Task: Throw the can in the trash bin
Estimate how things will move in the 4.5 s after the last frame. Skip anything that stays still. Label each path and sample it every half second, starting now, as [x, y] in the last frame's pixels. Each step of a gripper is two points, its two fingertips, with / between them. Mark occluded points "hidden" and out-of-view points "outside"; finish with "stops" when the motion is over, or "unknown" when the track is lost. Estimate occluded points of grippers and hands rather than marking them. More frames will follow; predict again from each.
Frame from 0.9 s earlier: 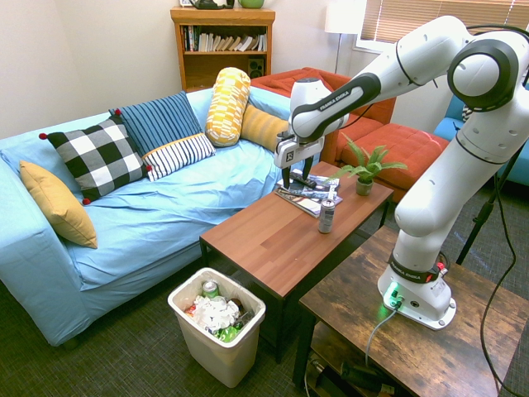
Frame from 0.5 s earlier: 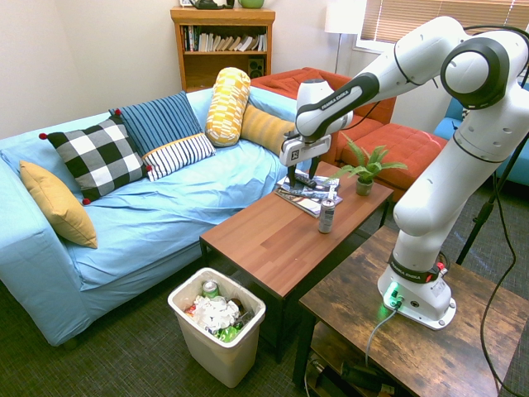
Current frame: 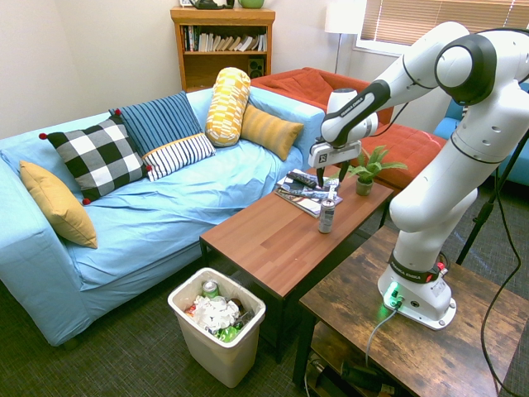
silver drink can: [326, 216] [326, 216] [326, 216] [326, 216] [325, 216] [321, 213] [263, 205] [227, 253] [214, 290] [210, 317]
robot gripper: [321, 186]/[341, 181] [322, 204]/[341, 199] [318, 213]/[337, 208] [315, 216]/[336, 211] [317, 215]/[333, 210] [314, 213]/[328, 206] [255, 207]/[270, 197] [218, 258]/[233, 245] [203, 287]/[218, 272] [196, 299]/[213, 285]

